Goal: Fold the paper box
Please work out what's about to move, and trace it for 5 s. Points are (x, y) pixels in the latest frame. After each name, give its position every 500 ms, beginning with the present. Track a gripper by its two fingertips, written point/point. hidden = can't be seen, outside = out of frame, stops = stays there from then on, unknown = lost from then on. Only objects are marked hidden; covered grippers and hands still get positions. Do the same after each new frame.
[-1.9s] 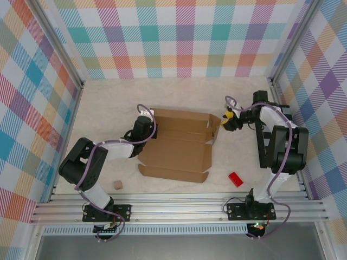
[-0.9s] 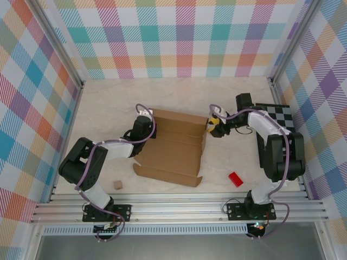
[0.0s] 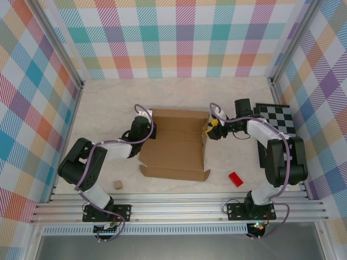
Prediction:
brown cardboard box: (176, 144) (185, 140) (186, 139) (183, 140) (181, 137) (182, 136) (184, 136) (184, 137) (183, 139) stops
robot's left gripper: (152, 123)/(153, 123) (157, 125)/(158, 125) (157, 125)/(158, 125) (152, 122)/(153, 123) (147, 121)/(148, 121) (147, 121)/(148, 121) (150, 122)/(150, 122) (149, 123)/(150, 123) (149, 120)/(150, 121) (147, 117)/(148, 117) (149, 118)/(150, 118)
robot's right gripper: (205, 133)/(208, 125) (205, 119)/(206, 117) (207, 117)/(211, 113) (221, 118)/(226, 114) (213, 125)/(217, 124) (205, 142)/(209, 143) (212, 138)/(215, 141) (220, 138)/(222, 141) (231, 119)/(237, 119) (229, 114)/(235, 110) (216, 120)/(219, 115)

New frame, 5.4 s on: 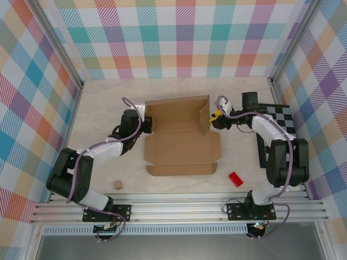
brown cardboard box: (181, 137) (184, 142) (185, 141) (187, 141) (189, 139) (190, 137) (192, 135) (195, 136) (193, 138) (190, 140) (191, 141)
robot's left gripper: (150, 118)/(151, 118) (153, 126)/(153, 126) (152, 127)/(153, 127) (153, 127)/(154, 127) (155, 128)/(156, 128) (156, 129)/(157, 129) (157, 130)/(158, 130) (164, 131)/(164, 132) (157, 126)/(157, 127) stops
robot's right gripper: (209, 121)/(212, 116) (207, 126)/(212, 121) (205, 125)/(212, 120) (204, 122)/(212, 117) (207, 116)/(213, 113) (208, 113)/(213, 112) (203, 112)/(209, 109) (211, 110)/(219, 105) (217, 115)/(225, 109) (221, 118)/(228, 112) (223, 122)/(230, 115)

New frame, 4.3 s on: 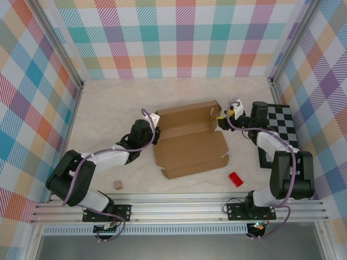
brown cardboard box: (190, 140) (190, 141) (191, 141) (192, 140) (193, 138) (192, 138) (193, 135) (191, 133) (183, 140) (179, 145) (181, 144)
robot's left gripper: (155, 125)/(156, 126) (156, 125)/(156, 125) (156, 126)/(157, 126) (157, 127)/(158, 127) (159, 127)/(159, 127) (158, 128)/(159, 129) (158, 129)/(159, 130) (156, 128)/(157, 129) (149, 124)/(149, 124) (151, 127)/(151, 127) (150, 127)/(151, 127)
robot's right gripper: (217, 118)/(225, 112) (222, 120)/(230, 113) (222, 119)/(228, 111) (213, 124)/(218, 115) (214, 119)/(221, 113) (207, 113)/(215, 107) (202, 108)/(209, 103) (203, 99)/(203, 99) (204, 114)/(204, 114) (207, 123)/(209, 123) (205, 133)/(212, 132)

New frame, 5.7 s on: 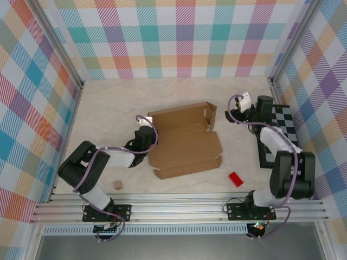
robot's left gripper: (150, 127)/(151, 127) (151, 127)/(152, 127) (153, 126)/(154, 126) (155, 127)/(155, 127) (154, 125)/(155, 125) (154, 125)/(155, 125) (155, 124)/(155, 124) (155, 124)/(156, 124) (155, 124)/(156, 124) (155, 124)/(156, 124) (157, 127)/(163, 129)
robot's right gripper: (226, 110)/(236, 105) (211, 119)/(216, 110) (203, 120)/(209, 112) (206, 109)/(206, 109) (207, 111)/(208, 111) (204, 114)/(209, 114) (200, 119)/(211, 118) (210, 128)/(223, 128) (209, 87)/(220, 85) (210, 101)/(220, 100) (212, 102)/(222, 102)

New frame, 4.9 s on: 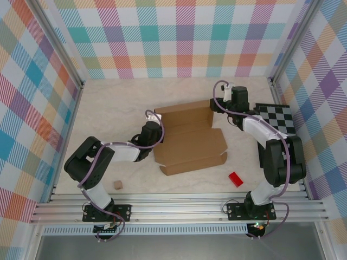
robot's left gripper: (156, 126)/(161, 127) (155, 127)/(167, 129) (145, 107)/(157, 105) (151, 116)/(158, 113) (156, 114)/(157, 114) (154, 114)/(157, 112) (150, 122)/(162, 115) (155, 121)/(163, 113) (157, 118)/(161, 114) (155, 120)/(162, 113) (139, 121)/(151, 114)
robot's right gripper: (212, 102)/(221, 101) (214, 104)/(223, 103) (213, 104)/(223, 104) (213, 104)/(223, 104) (211, 105)/(221, 105) (209, 106)/(218, 107) (207, 109)/(216, 111) (203, 110)/(211, 113) (204, 110)/(210, 114) (203, 112)/(212, 117) (208, 110)/(219, 113)

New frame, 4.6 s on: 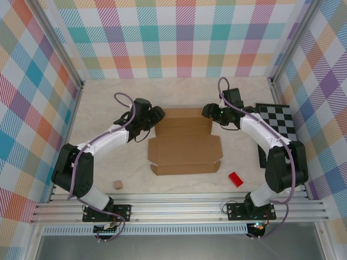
brown cardboard box: (184, 141) (184, 141) (184, 141) (184, 141) (184, 141) (185, 142) (186, 143) (186, 147) (185, 144) (184, 129) (186, 120)
robot's left gripper: (153, 120)/(162, 113) (137, 122)/(149, 116) (131, 163)/(143, 159) (142, 169)/(150, 166) (150, 171)/(156, 169) (155, 153)/(156, 153) (151, 118)/(152, 118) (149, 119)/(149, 119) (153, 112)/(153, 113) (152, 95)/(158, 115) (121, 111)/(141, 123)
robot's right gripper: (203, 113)/(213, 117) (210, 110)/(221, 112) (216, 151)/(227, 152) (216, 155)/(226, 158) (215, 154)/(225, 156) (217, 150)/(228, 152) (217, 103)/(229, 98) (186, 104)/(184, 86) (173, 117)/(168, 105) (173, 108)/(173, 108) (199, 77)/(199, 77)

